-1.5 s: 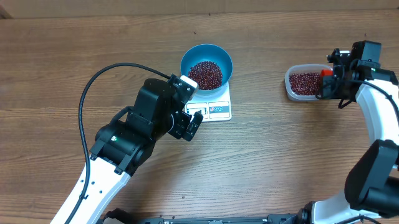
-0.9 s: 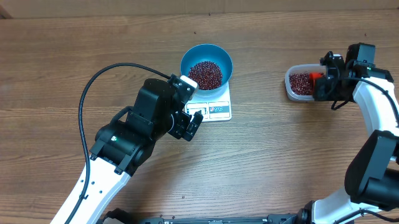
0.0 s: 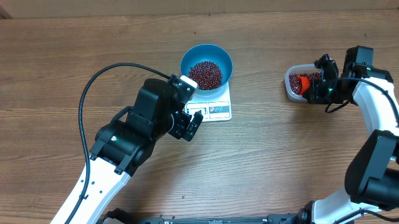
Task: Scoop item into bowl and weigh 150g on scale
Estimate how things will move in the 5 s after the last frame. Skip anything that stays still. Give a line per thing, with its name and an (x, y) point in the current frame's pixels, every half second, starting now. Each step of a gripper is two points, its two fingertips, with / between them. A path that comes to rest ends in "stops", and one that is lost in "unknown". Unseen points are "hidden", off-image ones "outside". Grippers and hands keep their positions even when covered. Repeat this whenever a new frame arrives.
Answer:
robot's right gripper: (304, 95)/(304, 95) (300, 96)/(300, 96) (310, 94)/(310, 94) (316, 94)/(316, 94) (311, 96)/(311, 96) (307, 99)/(307, 99) (305, 97)/(305, 97) (305, 93)/(305, 93) (302, 94)/(302, 94) (301, 94)/(301, 94) (306, 94)/(306, 94)

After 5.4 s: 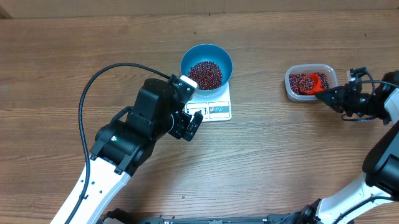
orange measuring scoop: (311, 85) (310, 80) (297, 72) (260, 68) (237, 63) (223, 59) (213, 61) (215, 59) (216, 58) (217, 58) (240, 58)
robot's right gripper: (317, 95)/(317, 95) (316, 90)/(316, 90) (303, 84)/(303, 84) (269, 81)/(269, 81) (249, 76)/(249, 76) (231, 71)/(231, 71) (224, 71)/(224, 71) (225, 70)/(225, 70) (226, 67)/(226, 67) (230, 68)/(230, 68) (232, 67)/(232, 67)

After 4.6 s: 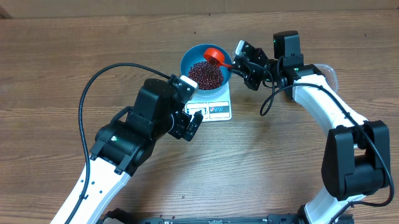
orange measuring scoop: (217, 58) (246, 58) (275, 59) (304, 60) (323, 72) (321, 74) (316, 77) (315, 78) (315, 78) (315, 78) (310, 83)
robot's right gripper: (230, 68)/(230, 68) (233, 67)/(233, 67) (248, 70)/(248, 70) (309, 76)/(309, 76) (323, 84)/(323, 84) (320, 87)/(320, 87) (314, 88)/(318, 89) (314, 88)/(318, 88) (312, 88)/(320, 89) (316, 88)/(316, 88) (312, 92)/(312, 92)

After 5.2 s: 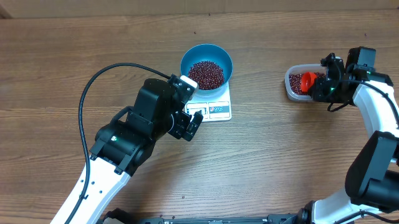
orange measuring scoop: (309, 83) (309, 82) (309, 81) (309, 80) (309, 80) (310, 80) (313, 82) (320, 80) (323, 80) (320, 83) (313, 84)
robot's right gripper: (309, 92)/(314, 93) (309, 89)/(315, 90) (311, 87)/(317, 88) (313, 84)/(318, 85) (314, 82)/(317, 83) (315, 84)/(315, 84) (317, 85)/(317, 85) (325, 83)/(325, 83) (327, 83)/(327, 83) (324, 87)/(324, 87) (315, 91)/(315, 91)

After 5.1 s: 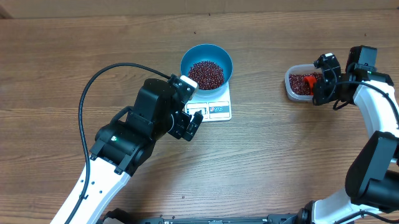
orange measuring scoop: (312, 85) (307, 85) (304, 85) (303, 85) (307, 84) (319, 79) (315, 75) (284, 68) (251, 63) (224, 62) (220, 60)
robot's right gripper: (313, 91)/(313, 91) (308, 89)/(308, 89) (304, 89)/(304, 89) (303, 88)/(303, 88) (313, 88)/(313, 88) (328, 86)/(328, 86) (325, 82)/(325, 82) (307, 77)/(307, 77) (263, 67)/(263, 67) (234, 67)/(234, 67) (230, 65)/(230, 65)

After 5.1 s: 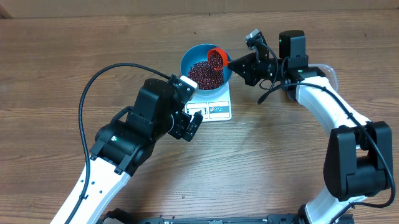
orange measuring scoop: (219, 59) (219, 58) (219, 58) (218, 57) (218, 57) (217, 56) (239, 53) (299, 50) (317, 82) (311, 85) (308, 86)
robot's right gripper: (230, 65)/(230, 65) (230, 65)/(230, 65) (230, 64)/(230, 64) (230, 63)/(230, 63) (230, 63)/(230, 63) (230, 62)/(230, 62) (234, 58)/(234, 58) (304, 62)/(304, 62) (320, 87)/(320, 87) (315, 91)/(315, 91) (305, 91)/(305, 91)

